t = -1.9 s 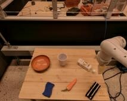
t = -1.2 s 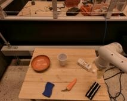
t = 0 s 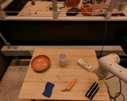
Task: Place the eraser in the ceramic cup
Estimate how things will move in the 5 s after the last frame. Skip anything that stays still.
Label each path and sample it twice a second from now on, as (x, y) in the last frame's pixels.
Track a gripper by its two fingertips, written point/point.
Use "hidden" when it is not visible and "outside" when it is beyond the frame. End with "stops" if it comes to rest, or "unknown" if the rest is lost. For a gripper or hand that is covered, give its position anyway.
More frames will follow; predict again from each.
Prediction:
black eraser with white stripes: (93, 91) (93, 91) (93, 91) (93, 91) (93, 91) (93, 91) (93, 91) (93, 89) (93, 87) (93, 85) (93, 84)
robot's right gripper: (100, 85)/(92, 71) (100, 87)/(91, 74) (100, 89)/(91, 76) (100, 90)/(90, 77) (101, 91)/(90, 79) (100, 90)/(91, 80) (99, 90)/(92, 82) (97, 85)/(96, 84) (97, 82)/(97, 81) (97, 80)/(97, 79) (99, 80)/(95, 76)

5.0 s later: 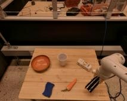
black eraser with white stripes: (93, 84) (93, 82) (93, 79) (90, 73) (87, 69) (85, 66) (82, 62) (80, 60) (78, 59) (75, 57) (73, 56)
robot's right gripper: (99, 80)/(95, 76) (101, 80)/(93, 72) (97, 74)/(96, 73) (95, 69)/(94, 68) (92, 64)/(91, 63) (89, 60)/(88, 59) (87, 57)/(85, 56) (84, 55)/(83, 54) (82, 54)/(81, 53) (79, 52)/(78, 51) (76, 51)/(75, 50)

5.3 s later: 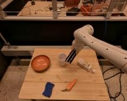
black eraser with white stripes: (71, 56) (70, 56) (68, 55) (67, 55) (66, 55) (66, 55) (66, 54) (66, 54) (65, 54) stops
robot's right gripper: (74, 51)/(73, 50) (72, 51)/(71, 50) (70, 51)/(69, 50) (70, 51)/(68, 50) (69, 51)/(68, 50) (68, 50)/(67, 50) (68, 50)/(67, 49) (68, 50)/(67, 49) stops

